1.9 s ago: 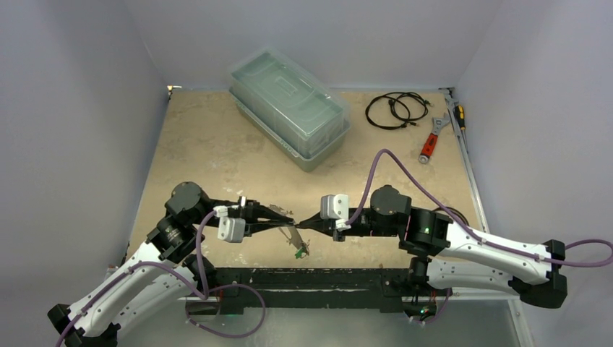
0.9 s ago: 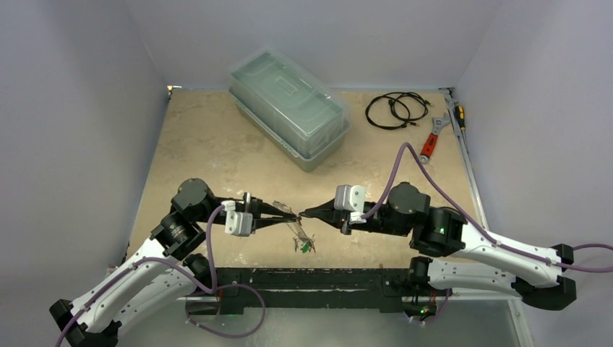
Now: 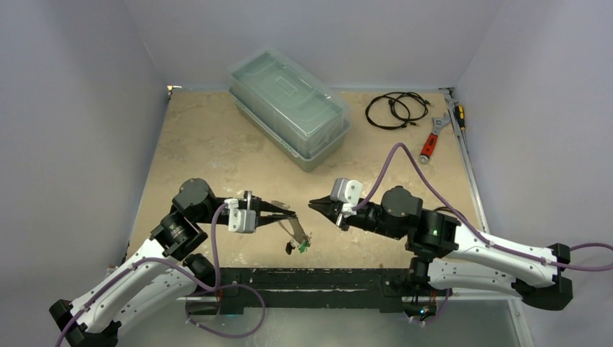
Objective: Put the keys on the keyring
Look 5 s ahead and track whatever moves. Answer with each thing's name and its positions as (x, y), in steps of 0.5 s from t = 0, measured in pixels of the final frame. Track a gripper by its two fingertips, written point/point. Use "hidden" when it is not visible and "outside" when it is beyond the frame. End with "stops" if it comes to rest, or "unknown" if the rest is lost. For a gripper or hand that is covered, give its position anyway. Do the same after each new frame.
large flat metal keyring: (291, 221) (290, 221) (290, 221) (287, 223) (284, 222) (292, 222) (289, 218) (290, 213) (296, 214) (287, 211) (262, 202)
key with green tag: (304, 245) (304, 245) (304, 246) (297, 249) (288, 251) (304, 248) (300, 240) (300, 234) (304, 238) (293, 237) (268, 224)
key with red tag: (308, 243) (307, 243) (309, 244) (306, 246) (294, 248) (312, 244) (306, 238) (306, 231) (311, 237) (302, 237) (276, 224)
key with black tag: (289, 247) (293, 244) (292, 243) (288, 244) (278, 243) (291, 244) (286, 232) (287, 230) (301, 236) (298, 233) (272, 220)
robot's left gripper: (296, 214)/(296, 215) (295, 214)/(295, 216) (295, 214)/(295, 216) (295, 214)/(295, 216) (294, 213)/(294, 214) (294, 212)/(294, 214) (294, 209)/(294, 211) (293, 202)/(293, 204) (292, 188)/(294, 211) (258, 156)/(278, 188) (214, 142)/(247, 159)
robot's right gripper: (308, 204)/(309, 201) (298, 229)/(303, 205) (306, 223)/(313, 199) (297, 232)/(303, 210) (289, 226)/(295, 206) (288, 218)/(289, 214) (293, 208)/(294, 208) (300, 199)/(300, 199) (302, 201)/(302, 201) (298, 202)/(298, 202) (268, 187)/(268, 186)

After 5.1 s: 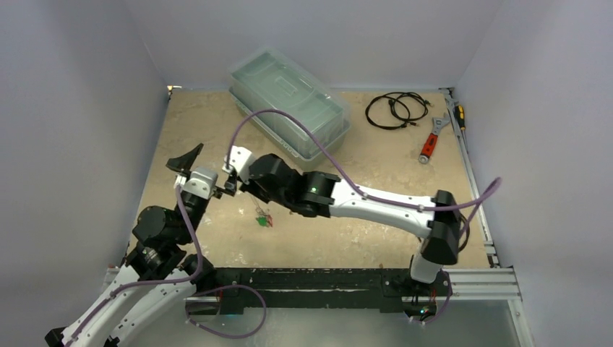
large flat metal keyring: (255, 199) (255, 191) (273, 191) (279, 197) (285, 204) (286, 208) stops
key with green tag: (262, 220) (276, 218) (283, 210) (285, 213) (286, 221) hidden hidden hidden hidden hidden hidden
key with black head: hidden (238, 196) (244, 186) (249, 189) (256, 192) (259, 192) stops
key with black tag: (265, 217) (270, 215) hidden hidden hidden (308, 237) stops
robot's left gripper: (204, 142)/(239, 157) (183, 143)/(220, 151) (198, 142)/(231, 153) (202, 142)/(235, 153) (204, 142)/(237, 154) (205, 142)/(238, 154) (214, 140)/(248, 156) (268, 150)/(295, 167) (230, 147)/(262, 159) (224, 161)/(256, 168) (222, 161)/(254, 168)
robot's right gripper: (254, 180)/(254, 180) (247, 172)/(247, 172) (299, 197)/(299, 197) (307, 208)/(307, 208) (313, 226)/(313, 226) (310, 236)/(320, 230) (309, 202)/(331, 191) (346, 179)/(370, 168) (342, 180)/(367, 171) stops

